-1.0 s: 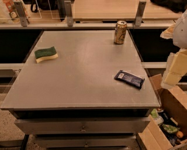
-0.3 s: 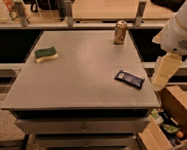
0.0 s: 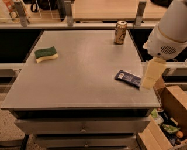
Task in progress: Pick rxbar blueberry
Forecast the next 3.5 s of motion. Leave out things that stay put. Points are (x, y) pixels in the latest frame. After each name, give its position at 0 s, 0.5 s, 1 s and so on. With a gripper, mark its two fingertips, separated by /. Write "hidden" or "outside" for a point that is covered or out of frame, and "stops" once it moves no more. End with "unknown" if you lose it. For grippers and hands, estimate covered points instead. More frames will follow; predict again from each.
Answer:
dark blue snack bar: (129, 79) (129, 79) (129, 79) (129, 79) (130, 80) (130, 82) (131, 83) (131, 76)
robot gripper: (143, 90)/(143, 47) (135, 91)/(137, 54) (129, 94)/(133, 60) (129, 96)/(132, 65) (129, 94)/(131, 69) (129, 91)/(130, 73) (129, 88)/(129, 77) (129, 81)/(129, 69)

